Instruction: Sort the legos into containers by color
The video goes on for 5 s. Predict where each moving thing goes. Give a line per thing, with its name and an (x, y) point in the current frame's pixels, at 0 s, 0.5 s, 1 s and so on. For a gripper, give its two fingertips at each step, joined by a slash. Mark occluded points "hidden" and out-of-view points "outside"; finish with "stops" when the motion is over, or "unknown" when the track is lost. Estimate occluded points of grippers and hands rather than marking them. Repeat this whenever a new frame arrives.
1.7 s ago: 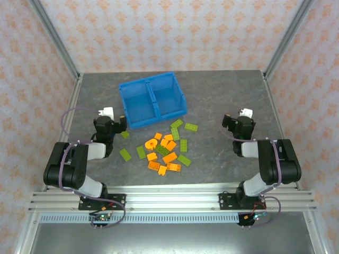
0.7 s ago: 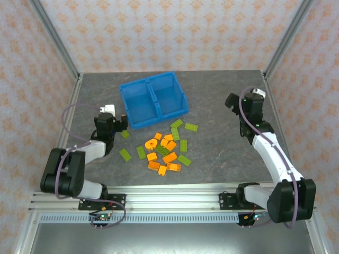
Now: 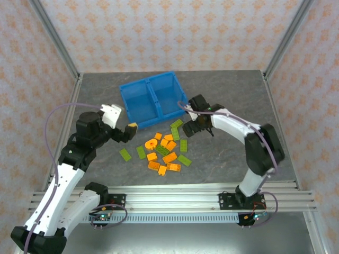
robot's left gripper: (116, 113)/(134, 124) (134, 132)/(144, 149) (133, 130)/(144, 147) (128, 127)/(141, 145) (127, 126)/(141, 143) (105, 121)/(125, 122) (105, 149)/(120, 137) (115, 144)/(126, 133) (118, 143)/(129, 132) (119, 141)/(123, 138) (141, 101)/(145, 98)
robot's right gripper: (189, 131)/(203, 123) (190, 130)/(194, 126) (189, 114)/(193, 112) (170, 91)/(174, 90) (166, 97)/(173, 96) (172, 90)/(183, 91) (184, 96)/(201, 99) (182, 107)/(198, 109) (169, 127)/(183, 123) (167, 129)/(181, 124) (173, 117)/(190, 114)

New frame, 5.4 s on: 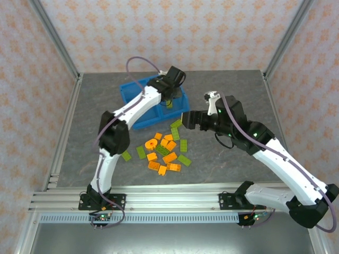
long green brick: (125, 155) (125, 155) (125, 155) hidden (125, 155) (126, 150) (131, 129) hidden hidden (168, 92) (168, 92)
robot's left gripper: (169, 94)/(174, 92) (168, 97)/(178, 96) (125, 109)/(136, 105) (117, 164)/(129, 157) (121, 158)/(131, 153) (122, 157)/(127, 154) (134, 119)/(138, 116) (169, 86)/(173, 84) (166, 94)/(174, 90) (144, 77)/(155, 74) (105, 121)/(124, 129)
robot's right gripper: (184, 115)/(201, 114) (188, 115)/(206, 114) (183, 120)/(201, 117) (166, 131)/(180, 126) (167, 130)/(181, 125) (167, 130)/(181, 125) (168, 125)/(184, 121) (180, 113)/(198, 112) (187, 112)/(205, 112) (179, 116)/(197, 117) (143, 144)/(153, 142)

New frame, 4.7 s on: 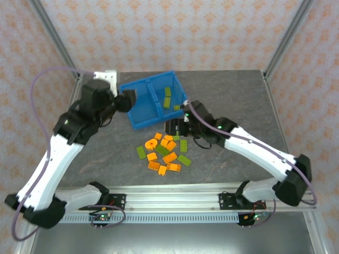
long green brick: (141, 152) (141, 152) (141, 152) (142, 152) (142, 152) hidden hidden (172, 104) (172, 107) (172, 107) hidden
robot's left gripper: (119, 91)/(133, 91) (108, 131)/(126, 146) (112, 138)/(127, 157) (112, 138)/(127, 157) (112, 138)/(127, 156) (118, 137)/(131, 159) (131, 129)/(146, 143) (129, 129)/(145, 141) (144, 131)/(155, 148) (147, 136)/(156, 154) (146, 136)/(155, 154)
robot's right gripper: (168, 127)/(184, 126) (138, 150)/(147, 148) (135, 150)/(144, 148) (137, 154)/(146, 151) (141, 153)/(146, 151) (152, 126)/(157, 125) (170, 93)/(174, 94) (167, 92)/(176, 92) (175, 133)/(189, 133) (178, 147)/(187, 147) (181, 144)/(186, 144)

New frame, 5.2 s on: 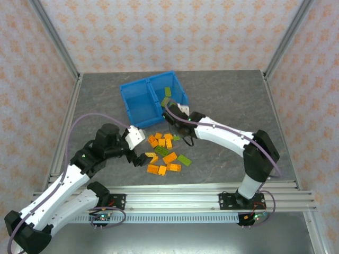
rounded orange piece: (153, 141) (153, 141) (153, 141) (153, 141) (153, 141) (153, 141) (152, 142) (150, 143) hidden (139, 103) hidden
robot's left gripper: (144, 135)/(154, 153) (137, 130)/(149, 149) (137, 129)/(149, 148) (137, 129)/(149, 147) (134, 126)/(150, 127) (139, 143)/(151, 134) (146, 144)/(154, 138) (144, 140)/(148, 137) (128, 93)/(133, 90) (134, 98)/(142, 94) (134, 102)/(144, 99)
robot's right gripper: (177, 128)/(182, 129) (169, 88)/(174, 88) (166, 93)/(174, 93) (174, 99)/(184, 100) (185, 127)/(203, 130) (181, 134)/(198, 132) (182, 134)/(200, 133) (178, 142)/(194, 139) (179, 139)/(195, 136) (182, 136)/(198, 134) (181, 135)/(198, 133)

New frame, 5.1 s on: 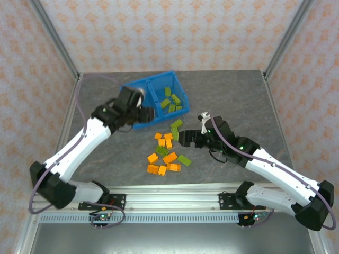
small orange brick: (153, 158) (153, 158) hidden hidden hidden hidden (141, 99) (142, 103) stops
robot's left gripper: (140, 113)/(150, 113) (143, 145)/(150, 157) (149, 152)/(156, 163) (151, 155)/(154, 160) (153, 144)/(157, 149) (132, 89)/(137, 90) (137, 97)/(144, 96) (132, 91)/(141, 89) (141, 155)/(153, 157) (150, 165)/(161, 170) (151, 165)/(160, 169)
robot's right gripper: (180, 135)/(197, 133) (182, 135)/(199, 132) (184, 134)/(202, 132) (180, 151)/(196, 146) (180, 151)/(196, 147) (187, 138)/(204, 135) (191, 135)/(208, 133) (190, 134)/(207, 132) (188, 142)/(204, 139) stops

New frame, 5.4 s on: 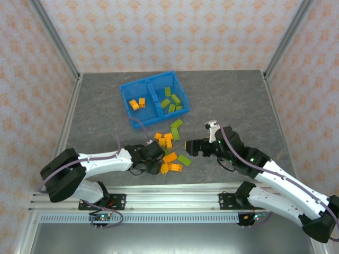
small orange brick: (164, 168) (164, 168) (164, 168) (164, 168) (164, 168) (164, 168) hidden hidden hidden hidden (141, 109)
robot's left gripper: (149, 165)/(157, 168) (142, 134)/(150, 134) (138, 88)/(145, 87) (135, 93)/(145, 91) (139, 97)/(152, 97) (161, 154)/(171, 160) (160, 166)/(169, 172) (160, 167)/(166, 170) (156, 142)/(161, 144) (142, 97)/(148, 97) (140, 99)/(150, 97)
robot's right gripper: (187, 143)/(203, 139) (183, 147)/(197, 143) (184, 140)/(199, 136) (185, 139)/(200, 135) (186, 136)/(202, 134) (193, 132)/(211, 131) (195, 132)/(213, 132) (195, 133)/(213, 134) (184, 141)/(199, 138) (182, 138)/(197, 135) (186, 136)/(202, 134)

